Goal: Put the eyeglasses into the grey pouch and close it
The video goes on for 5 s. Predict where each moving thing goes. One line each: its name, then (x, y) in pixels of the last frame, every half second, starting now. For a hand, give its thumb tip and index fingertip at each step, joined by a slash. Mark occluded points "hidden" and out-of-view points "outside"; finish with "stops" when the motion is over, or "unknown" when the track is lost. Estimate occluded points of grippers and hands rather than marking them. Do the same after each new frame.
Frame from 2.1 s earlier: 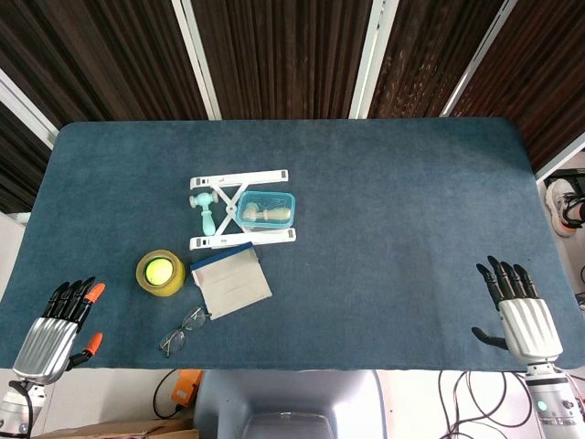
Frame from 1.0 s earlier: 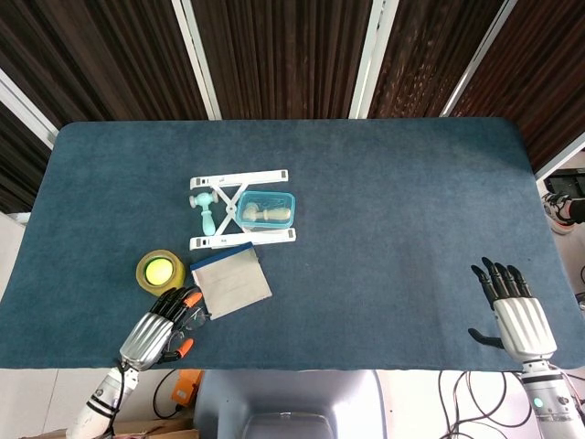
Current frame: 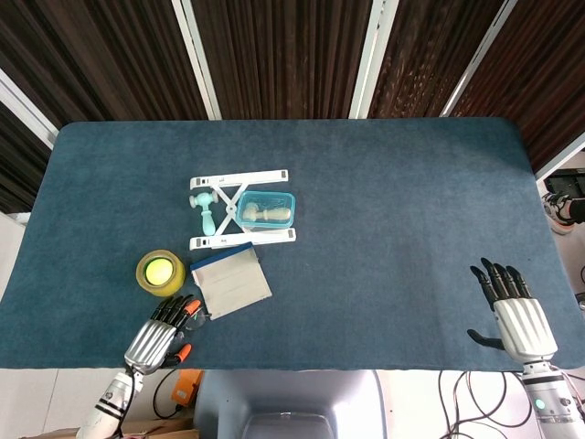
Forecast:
wire-rimmed eyeglasses: (184, 330) (176, 326) (172, 326) (172, 326) (172, 326) (171, 328) (178, 324) (210, 314) (244, 300) (245, 285) (238, 273)
left robot hand: (189, 346)/(199, 302) (171, 335)/(176, 290) (167, 330)/(172, 294) (168, 326)/(173, 309) (170, 324)/(172, 317) (170, 324)/(170, 321) (176, 320)/(176, 318) (209, 310)/(209, 307) (243, 296)/(243, 293) (245, 283)/(245, 279) (238, 272)/(237, 268)
right robot hand: (469, 331)/(472, 267) (468, 333)/(470, 269) (467, 335)/(469, 271) (466, 337)/(466, 273) (466, 337)/(466, 273) (466, 337)/(466, 273) (465, 339)/(464, 274) (469, 338)/(470, 271) (478, 332)/(486, 264) (481, 331)/(490, 263) (483, 332)/(493, 263)

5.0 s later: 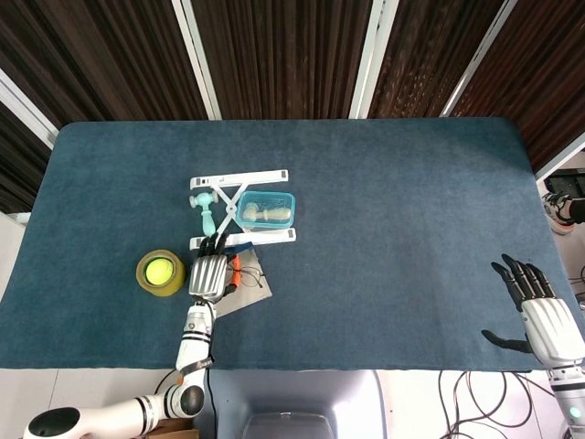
wire-rimmed eyeglasses: (238, 273) (232, 270) (229, 267) (226, 266) (230, 269) (228, 268) (228, 268) (227, 268) (222, 265) (216, 263) (215, 262)
grey and blue glasses pouch: (231, 281) (231, 281) (230, 280) (225, 277) (225, 277) (225, 277) (225, 277) (225, 277) (224, 277) (220, 277) (218, 276)
left robot hand: (238, 272)/(237, 268) (232, 269)/(231, 266) (228, 267)/(227, 263) (225, 263)/(226, 256) (238, 271)/(240, 245) (264, 283)/(265, 238) (268, 277)/(268, 233) (263, 271)/(263, 228) (255, 267)/(253, 224) (247, 264)/(244, 222) (246, 265)/(245, 222)

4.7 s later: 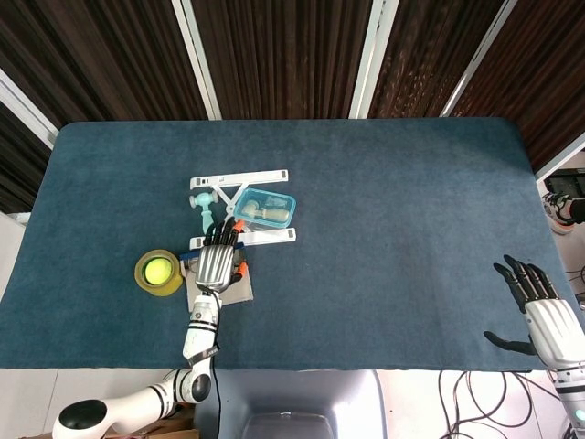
left robot hand: (244, 263)/(242, 221) (247, 265)/(247, 222) (239, 281)/(242, 240) (234, 276)/(236, 235) (230, 266)/(230, 225) (234, 281)/(237, 238) (232, 298)/(238, 261) (227, 310)/(233, 286) (228, 308)/(233, 288) (227, 307)/(232, 288) (222, 299)/(226, 281)
right robot hand: (485, 333)/(495, 264) (485, 334)/(495, 265) (484, 337)/(493, 267) (484, 336)/(492, 267) (483, 336)/(491, 267) (481, 337)/(489, 269) (480, 339)/(485, 271) stops

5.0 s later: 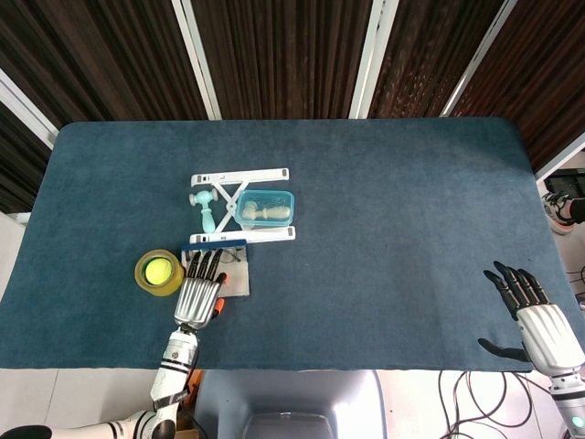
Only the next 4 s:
wire-rimmed eyeglasses: (214, 256) (214, 253) (215, 254) (219, 271) (223, 274) hidden hidden hidden hidden
left robot hand: (222, 299)/(226, 281) (219, 288)/(222, 271) (220, 283)/(223, 276) (220, 290)/(223, 286) (222, 284)/(224, 279) (224, 276)/(227, 270) (227, 270)/(230, 263) (228, 267)/(233, 243) (211, 280)/(215, 241)

